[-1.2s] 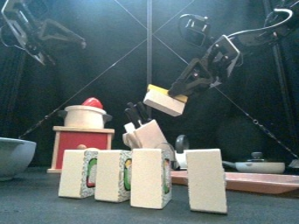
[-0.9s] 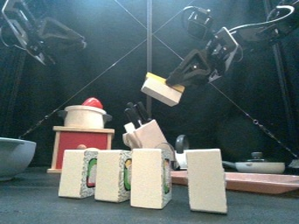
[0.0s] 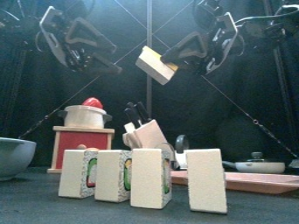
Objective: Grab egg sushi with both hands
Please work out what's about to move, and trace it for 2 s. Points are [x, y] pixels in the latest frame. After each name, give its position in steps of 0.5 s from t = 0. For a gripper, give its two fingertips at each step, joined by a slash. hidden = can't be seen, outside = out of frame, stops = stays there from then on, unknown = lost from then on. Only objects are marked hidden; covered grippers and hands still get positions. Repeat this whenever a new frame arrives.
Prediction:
wooden egg sushi with yellow top: [156, 65] [156, 68] [156, 71] stops
left gripper: [115, 49]/[121, 71] [141, 55]/[141, 77] [150, 60]/[144, 78] [152, 63]/[145, 79] [152, 67]/[147, 76]

